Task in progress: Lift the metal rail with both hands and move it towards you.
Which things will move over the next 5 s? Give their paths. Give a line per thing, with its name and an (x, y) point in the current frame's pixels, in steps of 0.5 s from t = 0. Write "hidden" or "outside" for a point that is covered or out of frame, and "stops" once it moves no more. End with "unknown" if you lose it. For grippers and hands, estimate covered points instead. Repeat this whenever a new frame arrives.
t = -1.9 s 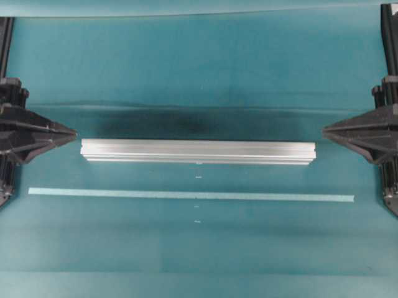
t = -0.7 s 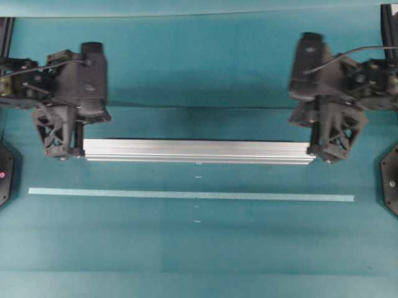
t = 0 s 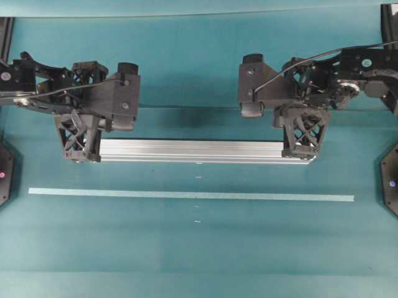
silver metal rail: (198, 151) (198, 151) (198, 151) (198, 151) (198, 151) (198, 151) (198, 150) (198, 150) (198, 129) (201, 112) (198, 104)
robot's left gripper: (112, 123) (114, 126) (118, 129) (125, 139) (134, 144) (134, 147) (133, 149) (133, 149) (122, 126) (105, 105) (96, 93)
robot's right gripper: (281, 123) (277, 124) (274, 130) (269, 146) (269, 151) (267, 152) (271, 154) (271, 154) (285, 132) (311, 118) (320, 109)

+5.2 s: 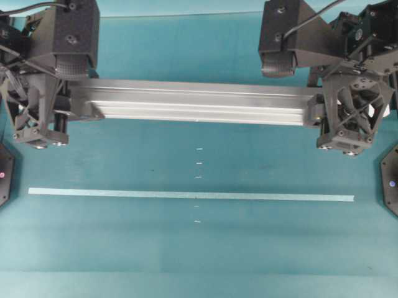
silver metal rail: (197, 102) (197, 103) (196, 123) (195, 146) (195, 162) (196, 173) (197, 180) stops
robot's left gripper: (92, 93) (91, 94) (107, 115) (119, 143) (120, 158) (123, 168) (126, 176) stops
robot's right gripper: (319, 109) (318, 109) (303, 126) (281, 150) (272, 167) (271, 177) (272, 184) (271, 184) (270, 184) stops

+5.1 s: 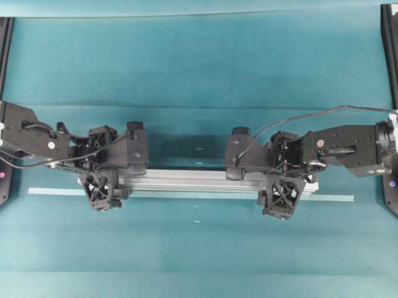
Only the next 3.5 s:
robot's left gripper: (126, 175) (126, 175) (116, 162) (101, 146) (100, 136) (96, 127) stops
robot's right gripper: (267, 184) (265, 183) (264, 158) (283, 135) (302, 117) (304, 116) stops

